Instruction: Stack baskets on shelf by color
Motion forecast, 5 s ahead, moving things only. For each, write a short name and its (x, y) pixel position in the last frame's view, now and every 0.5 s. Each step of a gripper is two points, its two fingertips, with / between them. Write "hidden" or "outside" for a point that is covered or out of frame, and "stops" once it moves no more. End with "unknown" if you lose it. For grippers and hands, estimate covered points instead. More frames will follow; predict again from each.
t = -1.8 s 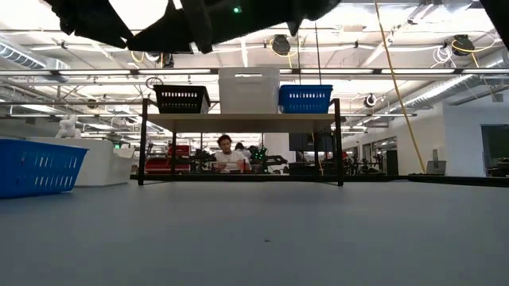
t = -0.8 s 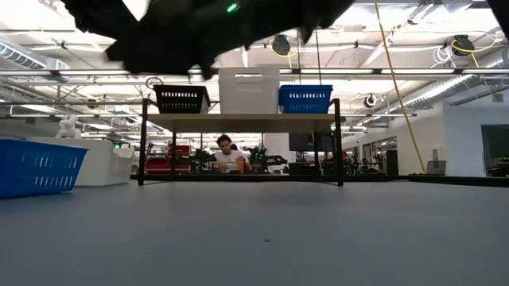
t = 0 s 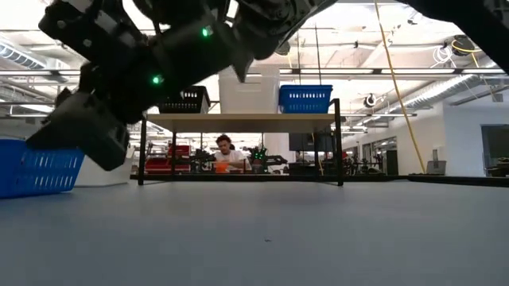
blue slotted basket: (38, 168) (38, 168) (34, 168) (46, 139) (135, 80) (242, 14) (263, 38) (284, 61) (305, 85) (305, 92) (305, 95)
robot's left gripper: (141, 49)/(147, 43) (141, 48)/(147, 43) (142, 53)/(150, 49) (141, 54)/(149, 50) (125, 67)/(134, 65) (125, 67)/(135, 65) (125, 67)/(135, 65) (125, 67)/(135, 65) (125, 67)/(136, 64) (125, 67)/(136, 64) (122, 74)/(133, 72)
robot's right gripper: (37, 132)/(53, 116) (56, 137)/(55, 115) (34, 160)/(34, 136) (56, 175)/(56, 174) (142, 50)/(141, 51) outside (290, 27)/(290, 27) (305, 70)/(305, 70) (305, 63)/(305, 63) (286, 32)/(288, 36) (199, 56)/(201, 67)

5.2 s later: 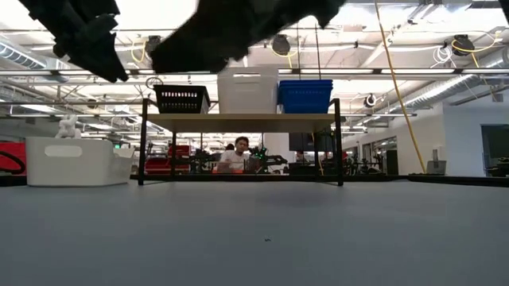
blue slotted basket: (305, 95) (305, 95) (305, 95) (305, 95) (305, 95) (305, 95) (318, 94) (333, 93) (347, 92) (350, 91) (354, 91)
white plastic basket: (79, 162) (79, 162) (79, 162) (79, 162) (79, 162) (89, 158) (70, 162) (79, 161) (87, 159) stops
wooden shelf with black frame: (240, 132) (240, 132) (240, 132) (240, 132) (240, 132) (240, 132) (249, 130) (260, 126) (271, 121) (273, 120) (281, 123)
black slotted basket: (182, 99) (182, 99) (182, 99) (182, 99) hidden hidden hidden hidden (224, 75) (224, 75) (227, 80)
stack of white baskets: (247, 91) (247, 91) (247, 91) (247, 91) (247, 91) (247, 91) (261, 87) (277, 82) (293, 77) (296, 75) (298, 77)
stack of blue baskets: (305, 99) (305, 99) (305, 99) (305, 99) (305, 99) (305, 99) (318, 98) (333, 97) (347, 96) (350, 96) (354, 96)
robot's left gripper: (118, 81)/(128, 80) (99, 89)/(112, 88) (90, 90)/(105, 89) (93, 89)/(108, 90) (106, 87)/(121, 88) (106, 89)/(120, 89) (101, 93)/(113, 93) (93, 95)/(105, 95) (92, 94)/(104, 95) (92, 95)/(104, 95) (75, 98)/(88, 100)
robot's right gripper: (151, 50)/(154, 60) (70, 92)/(85, 87) (104, 115)/(116, 114) (94, 117)/(107, 115) (99, 136)/(111, 133) (88, 149)/(97, 147) (76, 138)/(76, 138) (121, 94)/(121, 94) (142, 124)/(135, 130) (84, 15)/(98, 27) (194, 118)/(197, 115)

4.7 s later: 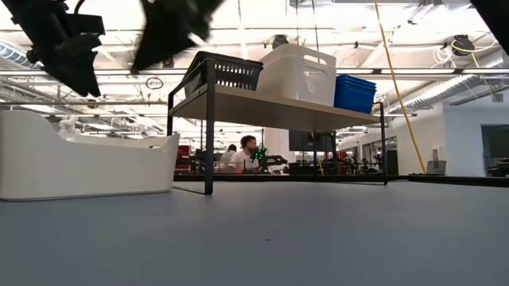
blue slotted basket: (350, 91) (357, 91) (343, 93) (335, 94) stops
white plastic basket: (84, 160) (84, 160) (84, 160) (84, 160) (84, 160) (84, 160) (84, 160) (157, 161) (186, 161) (184, 162) (247, 157)
wooden shelf with black frame: (273, 120) (286, 125) (279, 129) (273, 132) stops
black slotted basket: (224, 75) (229, 83) (218, 95) (211, 101) stops
stack of white baskets: (296, 75) (299, 79) (285, 86) (276, 89) stops
stack of blue baskets: (350, 96) (357, 96) (343, 98) (335, 99) stops
robot's left gripper: (88, 96)/(100, 97) (75, 98)/(88, 100) stops
robot's right gripper: (132, 57)/(143, 60) (209, 140)/(212, 135) (193, 138)/(195, 133) (190, 129)/(193, 126) (118, 41)/(128, 49) (18, 11)/(44, 26) outside/(15, 111) (106, 97)/(108, 103) (85, 35)/(109, 61) (88, 122)/(117, 139) (214, 122)/(215, 129)

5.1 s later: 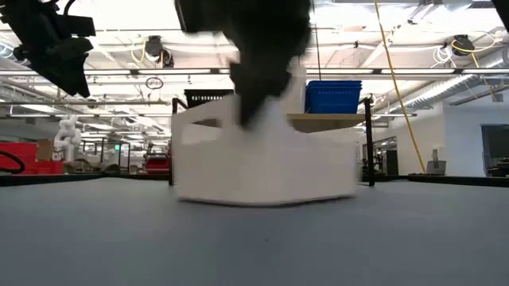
white plastic basket: (263, 156) (292, 159) (336, 161) (390, 163) (433, 165) (433, 165) (433, 165) (430, 155) (399, 115) (306, 115) (213, 115)
robot's left gripper: (76, 95)/(88, 97) (76, 95)/(89, 97) (75, 95)/(88, 97) (75, 95)/(87, 98) (78, 94)/(91, 96) (185, 40)/(179, 24) (329, 41)/(338, 14) (371, 110)/(389, 98) (328, 123)/(328, 123) (273, 59)/(273, 59) (234, 69)/(234, 69)
robot's right gripper: (238, 114)/(238, 126) (211, 114)/(227, 131) (376, 100)/(372, 106) (402, 20)/(384, 55) outside outside outside outside outside outside outside

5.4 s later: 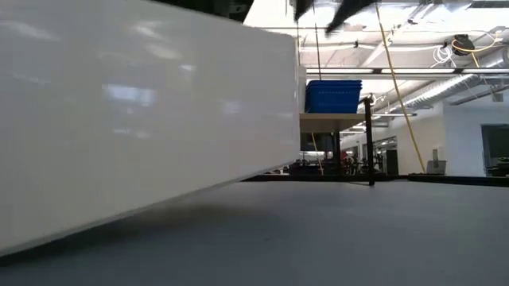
white plastic basket: (139, 115) (140, 122) (141, 129) (139, 135) (128, 132) (123, 131) (159, 101) (195, 71) hidden (280, 35) (279, 46)
robot's left gripper: (241, 63)/(241, 63) (209, 49)/(209, 49) (242, 52)/(231, 52) (178, 24)/(169, 16) (155, 21)/(154, 15) (157, 24)/(157, 17) (161, 27)/(163, 22) (160, 29)/(161, 24) (170, 22)/(175, 17) (176, 30)/(181, 26) (175, 40)/(181, 37)
robot's right gripper: (320, 18)/(295, 7) (309, 44)/(288, 33) (353, 58)/(331, 51) (274, 93)/(255, 78) (240, 102)/(224, 83) (241, 90)/(212, 52) (232, 198)/(191, 154) (244, 57)/(243, 56) outside (273, 34)/(273, 34) (278, 53)/(279, 54)

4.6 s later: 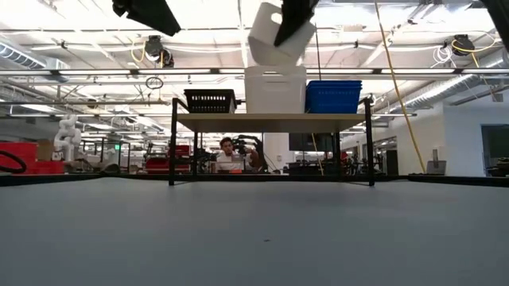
white plastic basket: (280, 35) (279, 49) (275, 77) stops
robot's left gripper: (175, 33)/(181, 30) (175, 40)/(181, 37) (175, 41)/(180, 37) (83, 65)/(72, 52) outside outside outside outside outside outside outside
robot's right gripper: (276, 43)/(276, 43) (278, 53)/(278, 54) (275, 53)/(276, 56) outside (198, 29)/(195, 45) outside outside outside outside outside outside

